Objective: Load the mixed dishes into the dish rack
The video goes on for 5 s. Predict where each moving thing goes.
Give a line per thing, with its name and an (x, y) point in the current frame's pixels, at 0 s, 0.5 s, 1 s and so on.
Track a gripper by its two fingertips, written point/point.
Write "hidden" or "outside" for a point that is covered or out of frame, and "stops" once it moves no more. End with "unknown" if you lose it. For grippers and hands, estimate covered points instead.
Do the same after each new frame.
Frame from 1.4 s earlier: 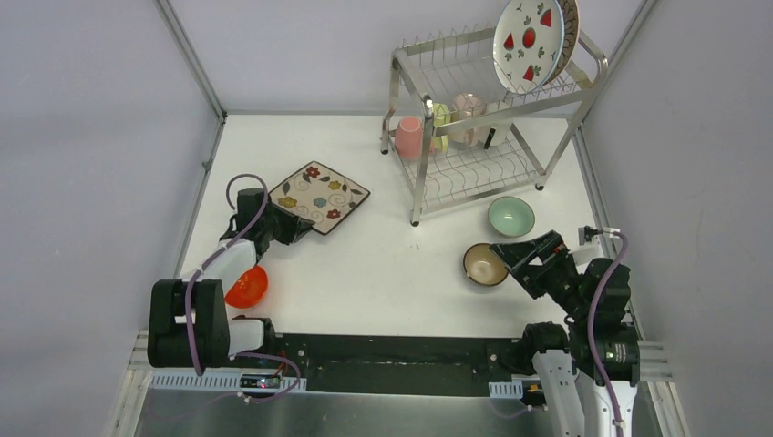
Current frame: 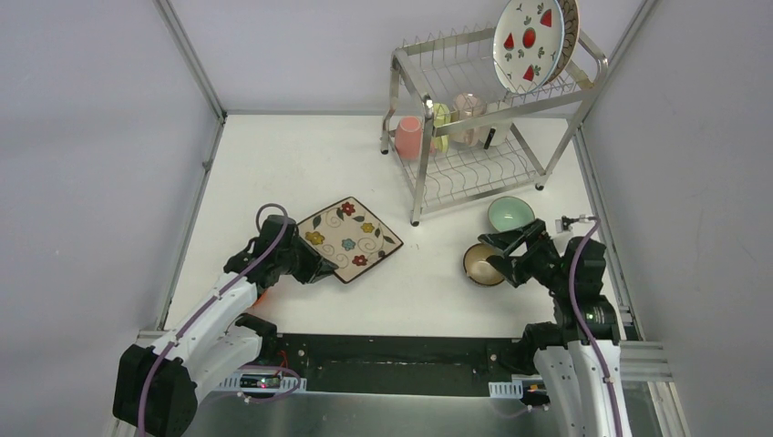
square floral plate: (349, 239) (348, 240) (347, 241) (346, 242) (345, 244) (345, 244) (349, 247) (352, 250) (356, 253) (364, 257) (373, 262)
robot's left gripper: (335, 271)/(336, 269) (333, 275)/(334, 273) (331, 274)/(332, 273) (327, 276)/(330, 272) (321, 268)/(331, 254) (309, 216)/(327, 201) (314, 210)/(330, 199) (319, 219)/(333, 210) (323, 239)/(333, 233) (332, 262)/(342, 256) (335, 260)/(346, 253)
robot's right gripper: (480, 236)/(486, 256) (441, 240)/(455, 258) (429, 223)/(446, 241) (431, 213)/(449, 230) (419, 229)/(439, 244) (397, 243)/(419, 255) (392, 240)/(414, 251) (394, 243)/(417, 253) (397, 252)/(420, 261) (398, 258)/(419, 265) (398, 260)/(419, 267)

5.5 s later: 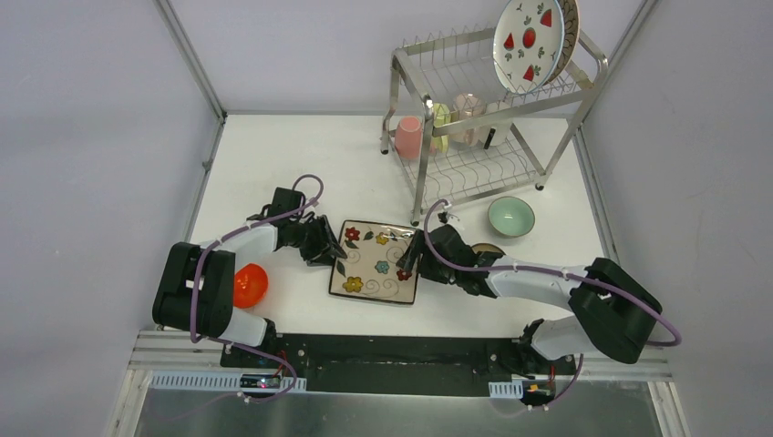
square floral plate: (376, 262) (376, 261) (378, 262) (377, 261) (376, 259) (376, 258) (385, 268) (413, 282) (426, 270) (430, 259) (410, 235)
robot's left gripper: (338, 262)/(347, 256) (341, 264)/(349, 258) (343, 264)/(351, 258) (342, 270)/(348, 266) (342, 272)/(348, 268) (343, 274)/(348, 270) (346, 279)/(355, 273) (343, 268)/(362, 256) (338, 248)/(360, 241) (334, 250)/(358, 243) (332, 251)/(356, 245)
robot's right gripper: (398, 262)/(420, 270) (392, 260)/(413, 268) (394, 263)/(413, 270) (394, 256)/(410, 263) (390, 250)/(403, 257) (399, 256)/(401, 258) (409, 262)/(409, 262) (437, 277)/(437, 277) (459, 268)/(459, 268) (467, 256)/(467, 256) (447, 233)/(447, 233)

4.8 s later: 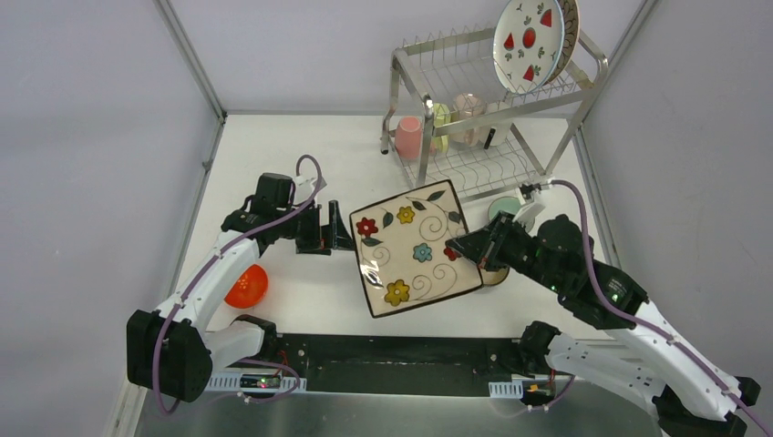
square floral plate: (415, 249) (398, 207) (397, 136) (411, 69) (481, 22) (490, 11) (501, 16) (506, 23) (505, 32) (503, 38) (499, 42)
robot's right gripper: (450, 240)/(450, 240) (436, 200)/(436, 200) (424, 141)/(424, 141) (453, 64)/(454, 64) (519, 34)/(519, 34) (534, 17)/(534, 17) (544, 16)/(545, 16) (540, 12)/(541, 12) (536, 16)/(536, 16) (533, 21)/(533, 20) (526, 25)/(529, 24)

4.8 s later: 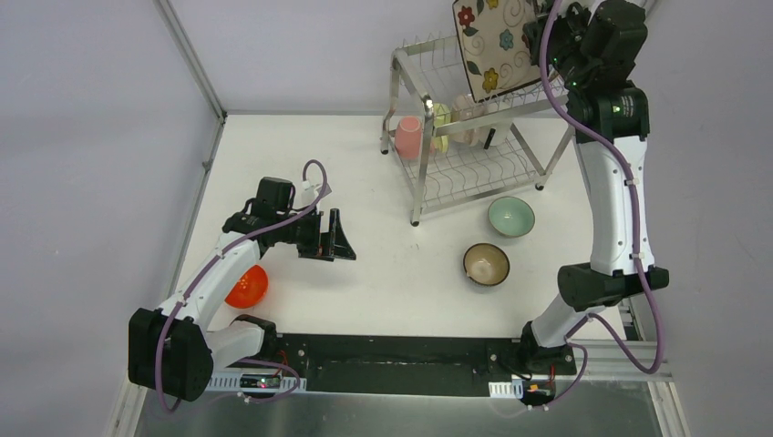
robot's left gripper: (336, 257)/(356, 254) (336, 256)/(356, 254) (336, 256)/(356, 254) (336, 256)/(356, 254) (336, 256)/(356, 254) (336, 256)/(356, 254) (336, 256)/(356, 254) (336, 256)/(356, 254) (335, 256)/(355, 254) (335, 236)/(357, 234) (317, 227)/(345, 226)
robot's right gripper: (532, 23)/(532, 23) (514, 30)/(519, 29) (515, 34)/(522, 33) (519, 47)/(526, 46) (519, 45)/(523, 44) (508, 46)/(522, 43) (503, 55)/(531, 49) (501, 62)/(538, 55) (514, 98)/(553, 97) (511, 184)/(538, 203) (514, 232)/(539, 261)

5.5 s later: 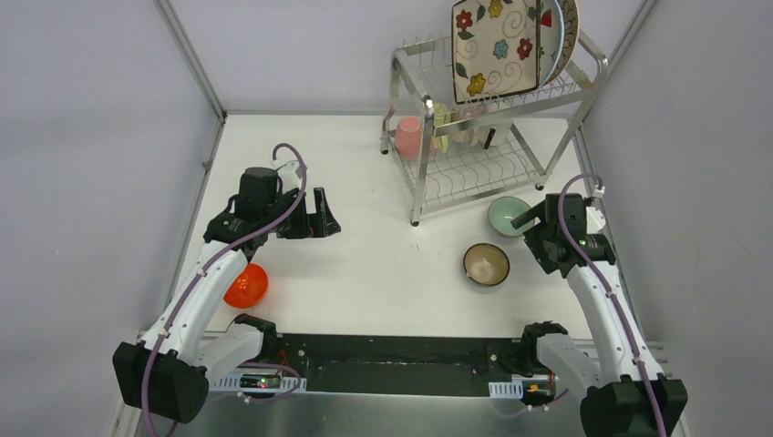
green bowl: (511, 217) (511, 217) (511, 217) (511, 217) (514, 219) (507, 209) (473, 225) (421, 251) (389, 243) (374, 244) (358, 245)
robot's left gripper: (311, 229)/(340, 227) (315, 231)/(342, 229) (318, 233)/(344, 231) (318, 233)/(344, 231) (318, 233)/(344, 231) (321, 234)/(344, 232) (328, 237)/(349, 235) (340, 240)/(358, 239) (347, 242)/(363, 240) (347, 245)/(358, 243) (345, 245)/(346, 245)
robot's right gripper: (517, 225)/(537, 254) (518, 217)/(530, 240) (523, 228)/(529, 239) (524, 231)/(525, 234) (530, 236)/(530, 236) (525, 225)/(525, 225) (490, 239)/(490, 239) (442, 259)/(442, 259) (410, 249)/(410, 249) (390, 245)/(390, 245) (377, 241)/(381, 242)

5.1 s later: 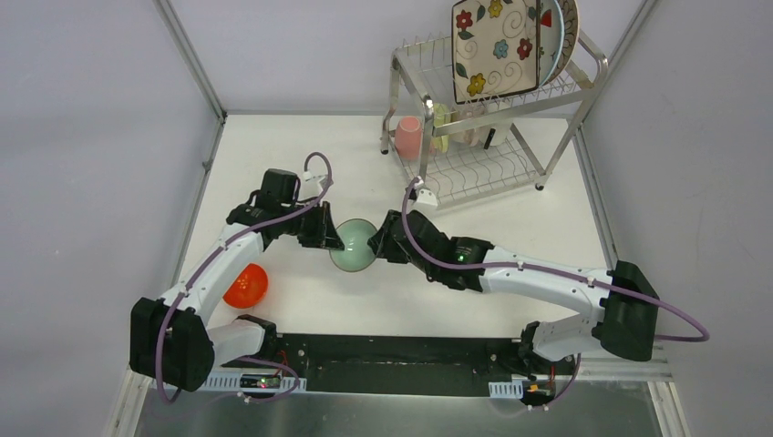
green bowl: (355, 245) (355, 245) (354, 245) (355, 245) (360, 245) (366, 245) (366, 253) (367, 255) (370, 255) (388, 247) (415, 232)
robot's left gripper: (345, 246)/(345, 246) (343, 245)/(344, 245) (344, 245)/(344, 245) (345, 245)/(345, 245) (354, 249)/(354, 249) (361, 252)/(362, 252) (361, 259)/(361, 259) (361, 261)/(361, 260) (361, 258)/(363, 256) (358, 251)/(366, 246) (335, 238)/(361, 233)
robot's right gripper: (370, 240)/(381, 241) (360, 247)/(387, 248) (377, 247)/(404, 226) (392, 266)/(397, 228) (385, 268)/(378, 240) (390, 272)/(380, 246) (384, 270)/(373, 250) (378, 271)/(367, 255) (381, 271)/(370, 256) (388, 270)/(378, 255) (405, 266)/(397, 249)

